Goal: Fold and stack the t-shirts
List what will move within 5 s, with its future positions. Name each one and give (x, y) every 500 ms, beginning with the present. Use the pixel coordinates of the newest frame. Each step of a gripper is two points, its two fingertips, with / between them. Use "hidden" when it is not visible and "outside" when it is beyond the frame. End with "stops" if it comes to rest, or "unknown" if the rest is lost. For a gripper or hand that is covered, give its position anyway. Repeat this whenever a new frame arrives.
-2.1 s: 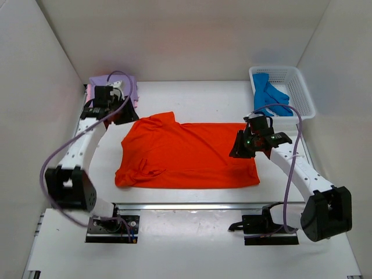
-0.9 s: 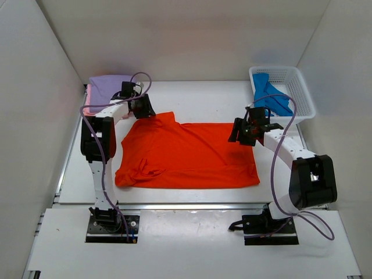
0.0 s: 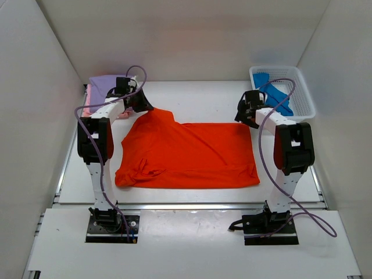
orange t-shirt: (184, 153) (184, 153) (184, 153) (184, 152) (186, 160) (186, 164) stops
robot's left gripper: (153, 108)/(153, 108) (154, 109)/(154, 109) (154, 109)/(154, 109) (153, 105)/(153, 105) (146, 135)/(146, 135) (143, 161)/(143, 161) (143, 166)/(144, 166) (140, 164)/(147, 162) (142, 166)/(142, 166) (136, 157)/(150, 154) (144, 173)/(151, 171)
robot's right gripper: (240, 120)/(250, 124) (239, 120)/(246, 123) (243, 122)/(243, 122) (242, 119)/(242, 119) (245, 135)/(245, 135) (250, 152)/(250, 152) (251, 158)/(251, 158) (251, 161)/(251, 161) (249, 162)/(249, 162) (244, 156)/(251, 158) (238, 147)/(238, 147)

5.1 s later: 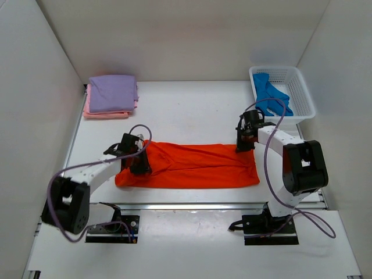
orange t-shirt: (186, 166) (186, 157) (187, 148) (187, 145) (187, 145) (187, 145) (187, 146) (186, 147) (186, 130) stops
robot's left gripper: (147, 172)/(151, 171) (167, 126)/(171, 125) (183, 111)/(187, 110) (169, 99)/(178, 95) (155, 168)/(169, 168) (155, 192)/(167, 190) (166, 195)/(166, 195) (161, 190)/(161, 190) (161, 132)/(165, 131) (152, 149)/(163, 143) (162, 163)/(170, 158)
robot's right gripper: (237, 150)/(237, 150) (222, 170)/(222, 170) (193, 181)/(193, 181) (193, 174)/(194, 174) (206, 168)/(212, 170) (206, 192)/(212, 193) (207, 198)/(207, 198) (208, 196)/(208, 196) (203, 132)/(205, 133) (210, 147)/(217, 150) (201, 162)/(208, 167)

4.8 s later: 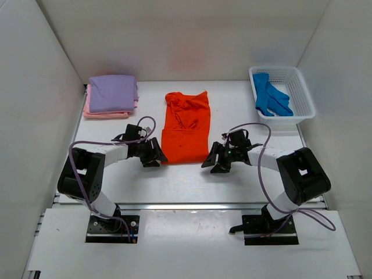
orange t-shirt: (186, 128) (186, 128) (185, 146) (183, 155) (183, 156) (184, 161) (184, 153) (183, 138) (183, 136) (182, 136) (178, 135)
robot's left gripper: (158, 165)/(167, 160) (166, 161)/(169, 159) (165, 180)/(165, 180) (160, 191)/(160, 190) (159, 192)/(160, 192) (162, 196)/(163, 196) (162, 173)/(163, 172) (162, 116)/(171, 108) (153, 123)/(164, 114) (157, 129)/(173, 126) (162, 132)/(165, 132)
robot's right gripper: (203, 166)/(210, 170) (205, 160)/(205, 161) (209, 180)/(209, 180) (210, 193)/(215, 197) (198, 195)/(203, 198) (207, 197)/(207, 197) (207, 186)/(207, 186) (204, 118)/(206, 119) (206, 121)/(213, 125) (208, 130)/(214, 133) (212, 123)/(217, 126)

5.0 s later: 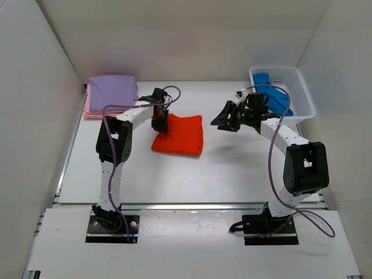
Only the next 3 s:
orange t-shirt: (178, 135) (173, 130) (152, 100) (131, 93) (114, 88) (109, 87) (109, 90)
robot's left gripper: (162, 132)/(165, 132) (160, 126)/(161, 126) (141, 88)/(143, 88) (120, 84)/(122, 84) (99, 81)/(101, 80) (82, 83)/(98, 75) (115, 92)/(132, 88)
robot's right gripper: (212, 123)/(217, 126) (213, 126)/(217, 128) (208, 133)/(212, 136) (205, 136)/(209, 138) (201, 141)/(206, 144) (197, 145)/(204, 149) (208, 142)/(220, 147)

